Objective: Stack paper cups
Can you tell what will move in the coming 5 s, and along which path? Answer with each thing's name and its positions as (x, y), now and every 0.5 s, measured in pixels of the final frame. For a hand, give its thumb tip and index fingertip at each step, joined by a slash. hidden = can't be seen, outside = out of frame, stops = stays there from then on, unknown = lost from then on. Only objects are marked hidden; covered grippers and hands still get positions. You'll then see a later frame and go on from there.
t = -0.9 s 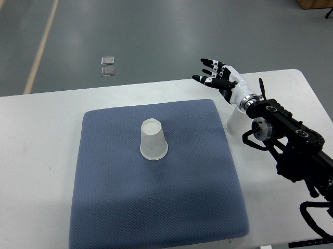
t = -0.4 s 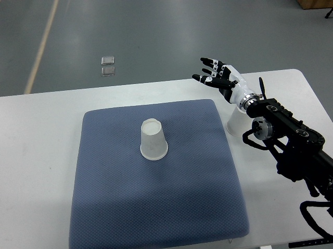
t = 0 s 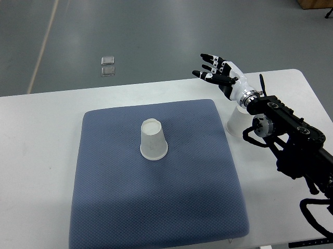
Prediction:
white paper cup: (240, 120) (240, 120) (240, 120) (240, 120) (240, 120) (240, 120) (240, 120) (240, 120) (241, 119) (225, 91) (178, 65)
white and black robot hand: (193, 73)/(201, 55) (196, 72)/(205, 55) (207, 69)/(212, 49) (233, 90)/(224, 64) (244, 117)/(226, 95) (246, 125)/(226, 106) (248, 119)/(228, 102) (248, 121)/(230, 105) (248, 120)/(233, 107) (232, 91)/(217, 79) (189, 64)/(167, 51)

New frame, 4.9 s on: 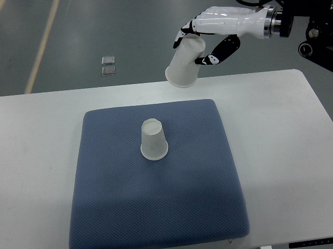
white paper cup: (185, 62) (151, 79) (138, 101) (142, 108) (144, 111) (146, 114) (147, 116) (149, 121) (152, 135) (153, 138) (153, 138)
white and black robot hand: (196, 61)/(174, 47) (161, 77)/(137, 65) (147, 98)/(122, 89) (150, 106)/(126, 98) (152, 109)/(127, 102) (153, 111)/(129, 105) (153, 113)/(130, 108) (156, 120)/(133, 113) (165, 123)/(135, 111) (192, 90)/(180, 67) (218, 75)/(226, 53)

